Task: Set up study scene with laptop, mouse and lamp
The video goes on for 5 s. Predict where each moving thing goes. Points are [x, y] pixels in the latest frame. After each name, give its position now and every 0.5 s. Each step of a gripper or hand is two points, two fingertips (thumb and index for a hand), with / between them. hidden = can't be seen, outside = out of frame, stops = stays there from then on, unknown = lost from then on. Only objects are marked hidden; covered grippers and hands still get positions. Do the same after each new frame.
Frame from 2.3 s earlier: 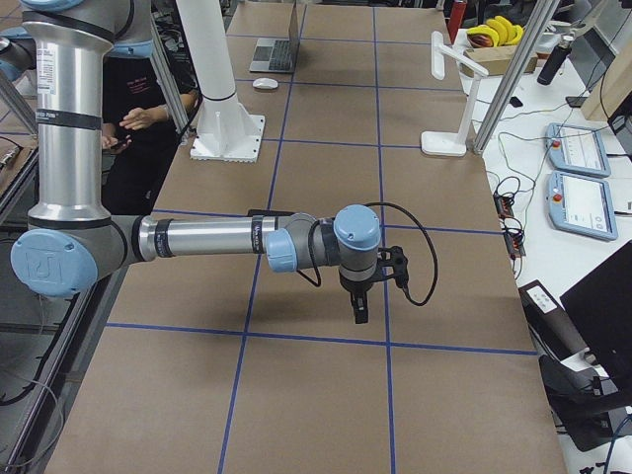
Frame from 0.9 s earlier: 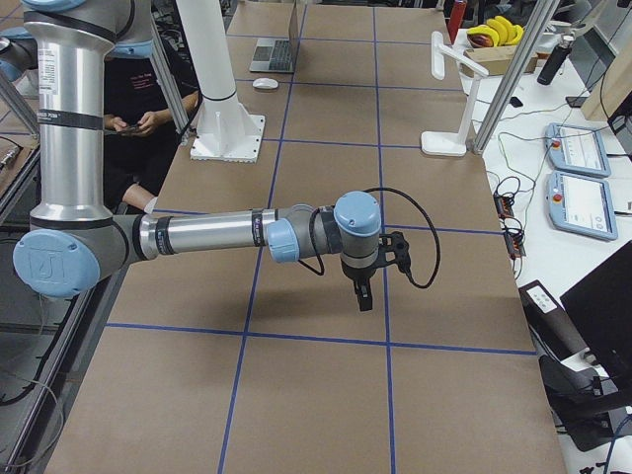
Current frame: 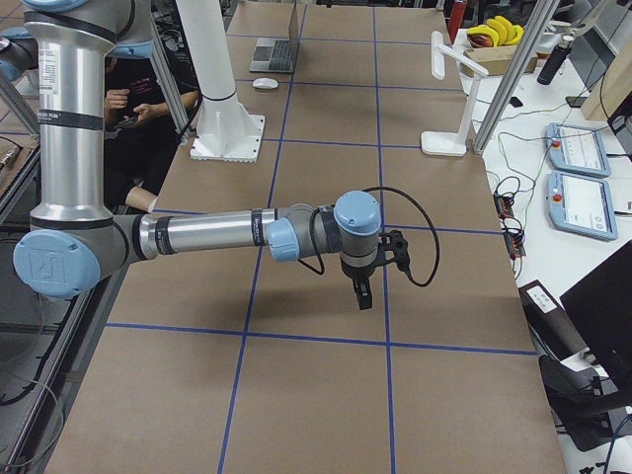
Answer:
hand on the left: [128, 92]/[126, 100] [124, 101]/[118, 109] [124, 113]/[116, 117] outside outside outside outside outside outside outside outside
robot's left gripper: [326, 10]/[316, 7] [318, 23]/[305, 21] [311, 29]/[296, 25] [305, 35]/[289, 30] [301, 37]/[285, 33] [298, 35]/[281, 30] [296, 36]/[279, 30] [294, 35]/[277, 30] [295, 35]/[280, 30] stops

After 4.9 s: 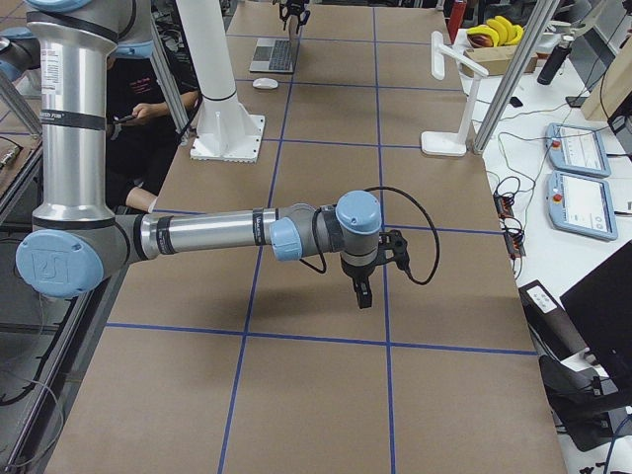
grey laptop: [278, 48] [275, 50] [272, 51] [270, 52] [274, 52] [283, 51] [292, 49] [302, 49] [315, 53] [334, 61] [352, 69]
robot's left gripper: [295, 33]/[283, 30] [293, 33]/[284, 30] [291, 32]/[288, 31] [291, 31]/[290, 31] [293, 28]/[292, 28] [299, 23]/[298, 23] [309, 18]/[308, 18] [319, 15]/[318, 15] [334, 15]/[333, 15] [356, 19]/[354, 19] [366, 30]/[364, 31]
robot's right gripper: [355, 271]/[362, 303] [354, 271]/[362, 303] [354, 271]/[362, 303] [354, 272]/[361, 303] [353, 271]/[361, 303] [354, 270]/[362, 301] [355, 270]/[363, 302] [355, 271]/[362, 303] [353, 275]/[360, 307] [350, 280]/[356, 312] [348, 284]/[354, 316]

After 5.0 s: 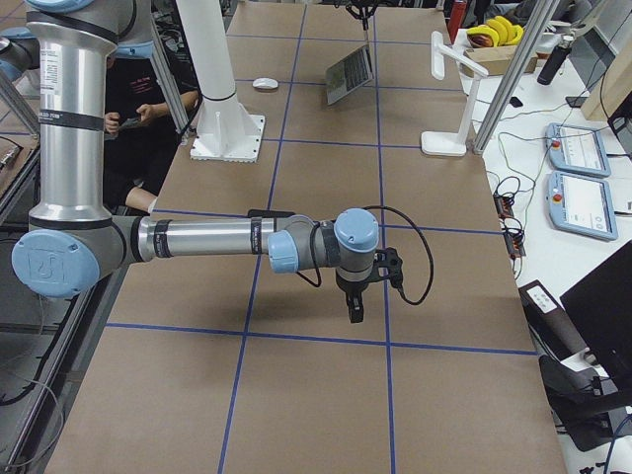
grey laptop: [353, 69] [356, 78] [360, 87] [363, 96] [368, 101] [371, 104] [372, 104] [373, 106] [376, 109] stops
robot's left gripper: [366, 30]/[364, 31] [371, 49]/[369, 49] [377, 60]/[376, 60] [382, 64]/[381, 64] [385, 70]/[384, 70] [389, 75]/[387, 75] [390, 76]/[389, 76] [393, 82]/[392, 82] [396, 85]/[394, 85] [401, 83]/[390, 85] [398, 73]/[383, 77]

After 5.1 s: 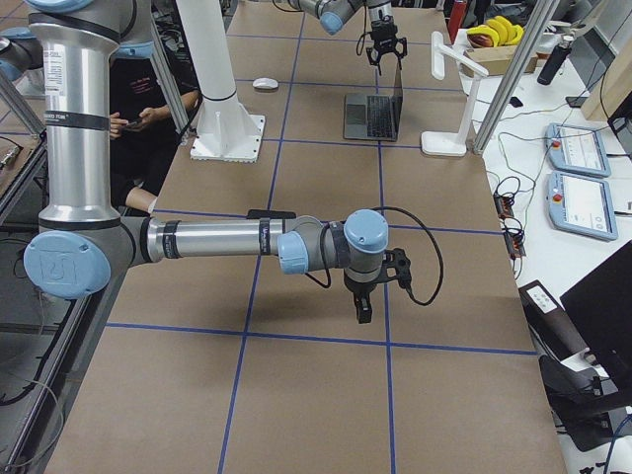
hand on the right: [140, 117]/[132, 128] [140, 116]/[134, 127] [140, 116]/[135, 127] [149, 115]/[145, 124] outside outside outside outside outside outside outside
robot's left gripper: [395, 67]/[378, 72] [382, 42]/[362, 49] [358, 33]/[348, 42] [344, 32]/[341, 42] [340, 32]/[338, 41] stops
robot's right gripper: [356, 281]/[363, 313] [341, 233]/[346, 263] [311, 191]/[311, 218] [289, 194]/[286, 219] [273, 204]/[270, 227] [271, 211]/[270, 232] [265, 215]/[264, 231] [262, 219]/[261, 233] [264, 224]/[263, 232] stops

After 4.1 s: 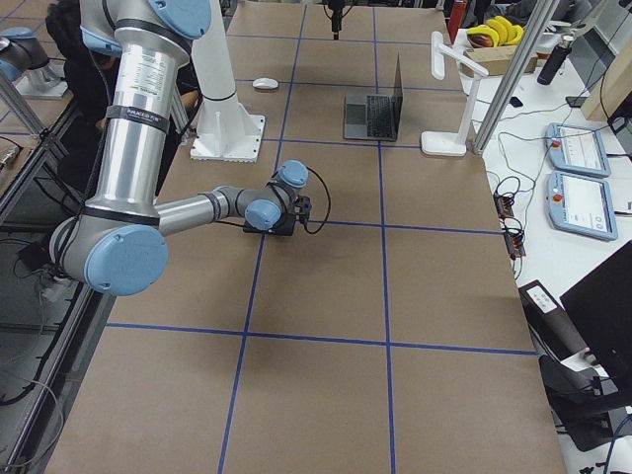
black mouse pad: [270, 222] [271, 221] [272, 219] [273, 217] [288, 206] [303, 195] [329, 168] [352, 148] [361, 147] stops
robot's left gripper: [338, 30]/[335, 39] [338, 30]/[335, 39] [338, 30]/[335, 39] [337, 30]/[334, 38] [337, 30]/[334, 38] [336, 29]/[334, 38] [329, 33]/[329, 42] [312, 44]/[314, 55] [287, 54]/[289, 66] [275, 63]/[275, 75] [273, 64]/[273, 76]
robot's right gripper: [264, 224]/[263, 232] [265, 225]/[264, 234] [268, 224]/[267, 234] [271, 223]/[271, 225] [275, 218]/[275, 219] [298, 192]/[298, 193] [335, 151]/[335, 152] [352, 133]/[352, 134] [363, 133]/[364, 134] stops

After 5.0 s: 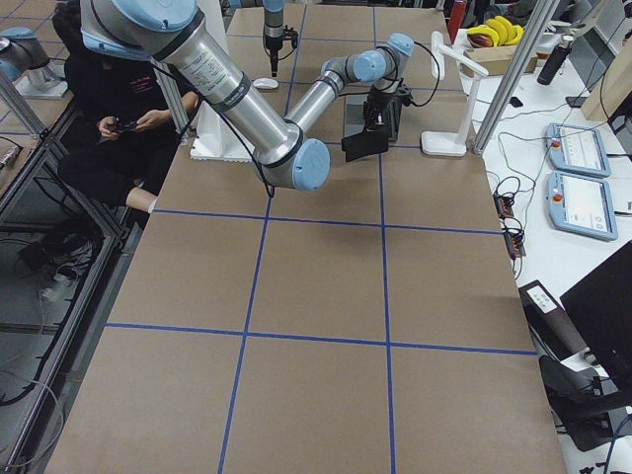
black mouse pad: [365, 146] [362, 153] [359, 159] [357, 164] stops
white computer mouse: [265, 84] [265, 84] [265, 84] [265, 84] [265, 84] [265, 84] [265, 85] [265, 85] [276, 82] [289, 80] [311, 91]
hand on the left: [116, 121]/[118, 133] [120, 123]/[123, 134] [124, 125]/[127, 135] [129, 128]/[130, 137] [134, 134]/[132, 141] [138, 138]/[133, 145] stops
hand on the right: [137, 122]/[134, 129] [137, 123]/[134, 132] [137, 124]/[133, 134] [138, 126]/[134, 137] [143, 133]/[138, 143] [147, 137]/[141, 147] stops
robot's left gripper: [273, 64]/[273, 76] [272, 66]/[271, 78] [269, 69]/[268, 81] [269, 76]/[267, 87] [268, 77]/[267, 88] [267, 79]/[266, 88] [266, 81]/[265, 89] [267, 81]/[266, 88] [273, 77]/[272, 84] [289, 76]/[288, 82] [316, 83]/[315, 90]
robot's right gripper: [363, 133]/[363, 134] [358, 127]/[359, 129] [357, 123]/[362, 133] [356, 119]/[364, 135] [356, 120]/[364, 135] [356, 121]/[365, 136] [356, 122]/[365, 137] [356, 122]/[365, 138] [357, 125]/[366, 140] [358, 128]/[368, 143] [359, 136]/[368, 152]

